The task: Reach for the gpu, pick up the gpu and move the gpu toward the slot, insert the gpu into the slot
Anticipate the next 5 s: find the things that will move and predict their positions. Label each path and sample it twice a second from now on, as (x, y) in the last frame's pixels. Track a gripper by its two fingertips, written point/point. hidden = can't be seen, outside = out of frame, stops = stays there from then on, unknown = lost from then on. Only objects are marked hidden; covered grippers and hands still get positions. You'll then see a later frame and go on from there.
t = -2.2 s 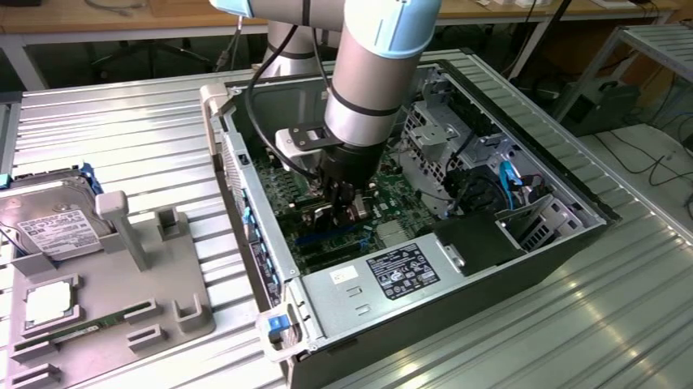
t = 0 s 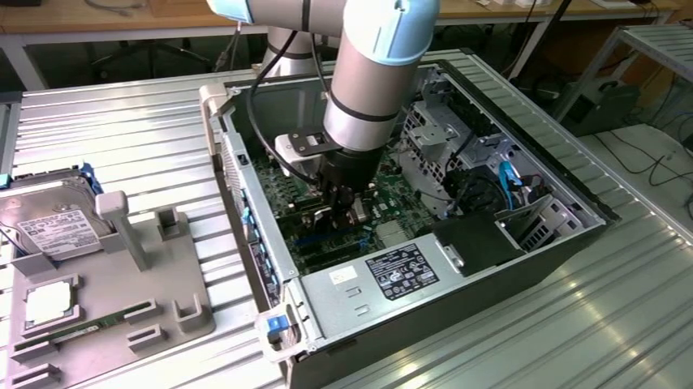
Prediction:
gripper: (325, 220)/(330, 230) (324, 222)/(329, 232) (323, 224)/(328, 234) (323, 224)/(328, 234) (323, 224)/(328, 234) (323, 219)/(329, 232) (324, 211)/(331, 224) (326, 204)/(333, 218) (327, 200)/(334, 214) (327, 200)/(334, 213) (330, 206)/(331, 207)

